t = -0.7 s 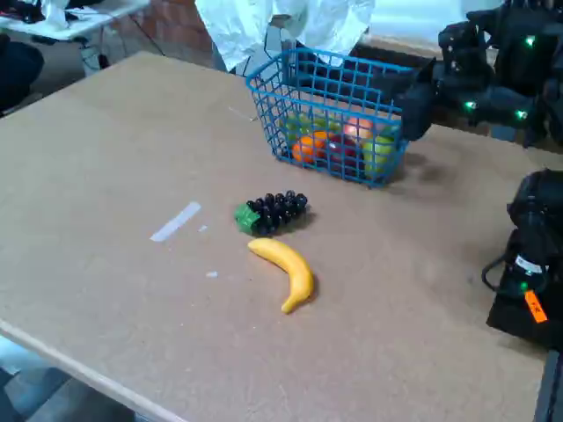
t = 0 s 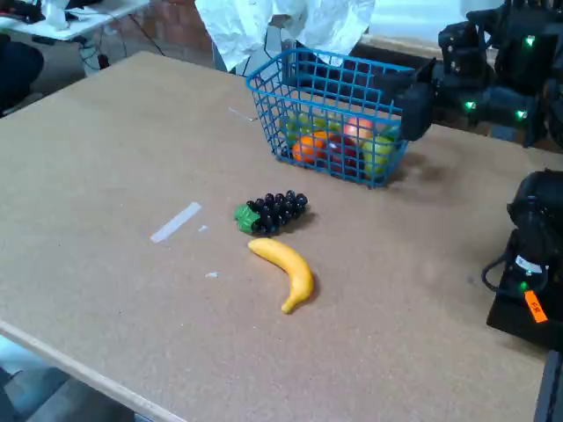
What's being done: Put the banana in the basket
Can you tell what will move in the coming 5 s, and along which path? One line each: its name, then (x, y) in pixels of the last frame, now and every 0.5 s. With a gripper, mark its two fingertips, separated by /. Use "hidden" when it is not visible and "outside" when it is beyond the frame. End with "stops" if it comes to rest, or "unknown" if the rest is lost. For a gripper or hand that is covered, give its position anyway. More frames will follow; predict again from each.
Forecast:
gripper: (374, 78)/(374, 78) (377, 48)/(377, 48) outside (268, 50)/(268, 50) (250, 146)/(253, 141) (274, 184)/(291, 171) (305, 207)/(326, 195) (308, 241)/(330, 226) (291, 263)/(315, 251) (293, 259)/(319, 245) (284, 281)/(311, 267)

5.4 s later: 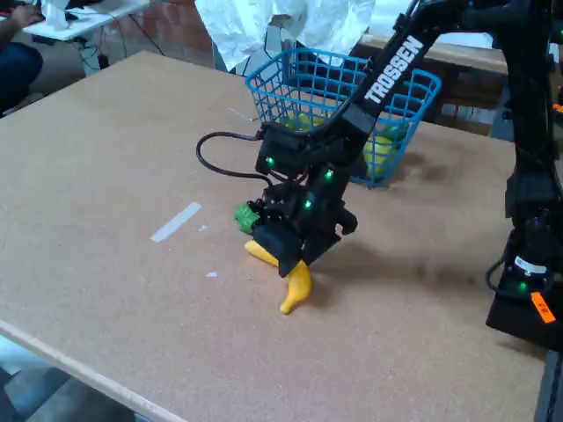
yellow banana: (287, 269) (286, 268) (267, 209) (286, 125) (334, 43) (369, 2) (368, 12) (356, 53) (345, 76) (324, 128) (324, 128)
gripper: (281, 277)/(303, 266) (283, 273)/(301, 265) (262, 226)/(278, 219) (266, 109)/(279, 99) (329, 25)/(351, 11) outside (367, 15)/(390, 8) (353, 62)/(374, 56) (341, 61)/(371, 54) stops

